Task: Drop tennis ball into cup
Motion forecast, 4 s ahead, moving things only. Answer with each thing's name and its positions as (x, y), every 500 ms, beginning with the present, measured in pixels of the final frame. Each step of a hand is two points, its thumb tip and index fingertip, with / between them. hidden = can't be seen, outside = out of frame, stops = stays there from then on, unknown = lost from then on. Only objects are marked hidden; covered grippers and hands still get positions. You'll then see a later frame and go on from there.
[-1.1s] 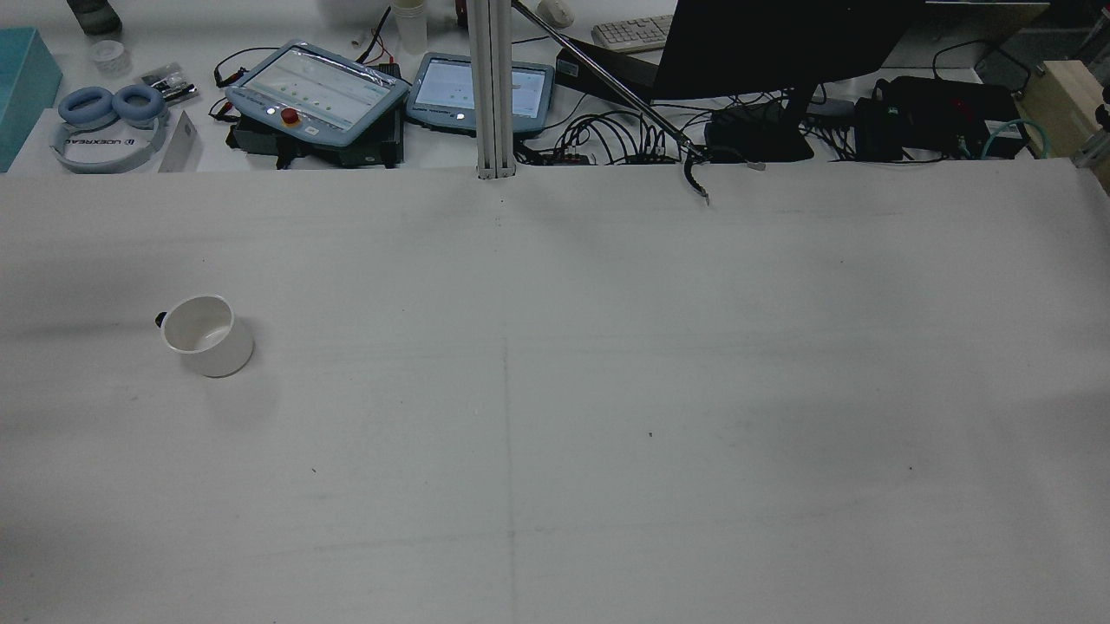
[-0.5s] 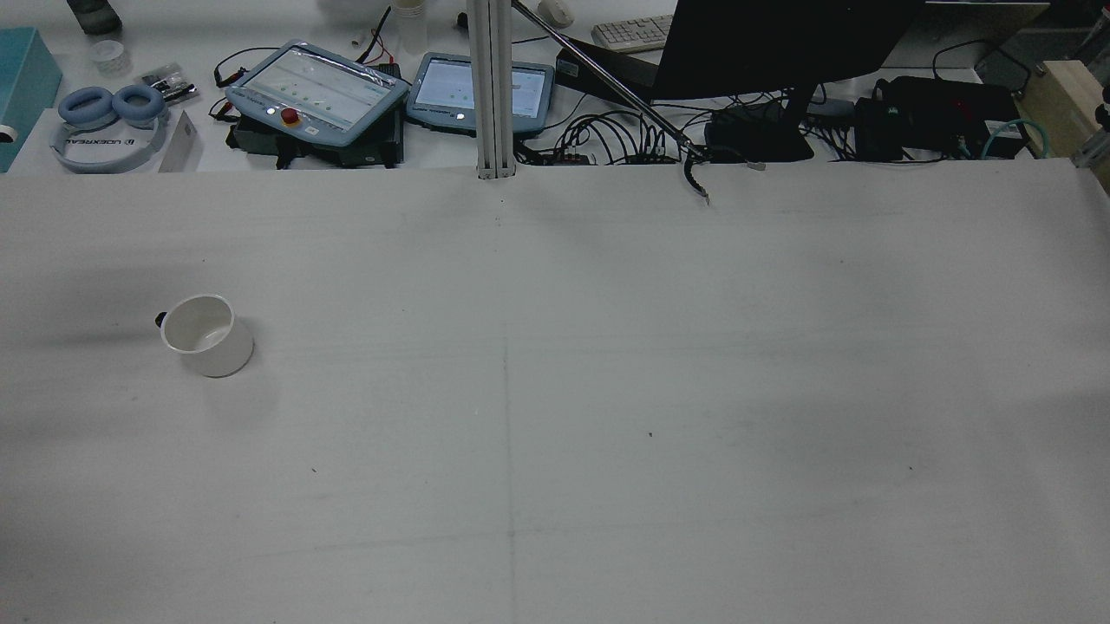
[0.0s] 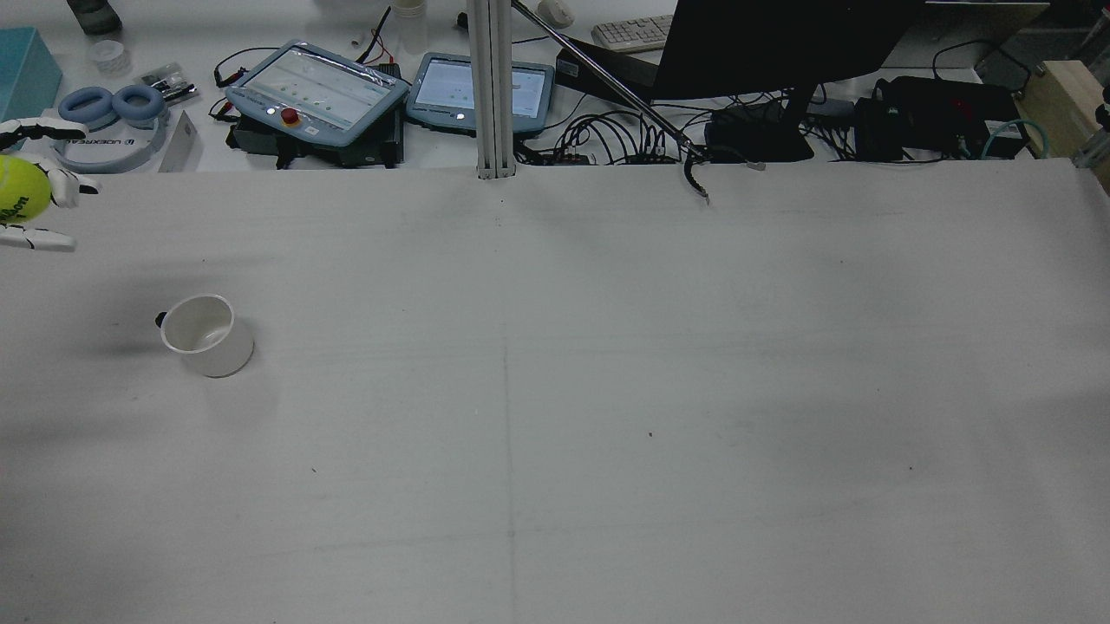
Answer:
yellow tennis ball: (12, 189) (69, 233) (158, 273) (183, 288) (198, 305) (207, 319) (210, 326) (212, 334) (213, 338)
five-fingered robot hand: (75, 244)/(87, 132) (129, 290)/(139, 178) (210, 321)/(220, 226) (231, 332)/(245, 239) (232, 340)/(246, 235) (232, 345)/(246, 232) outside outside outside

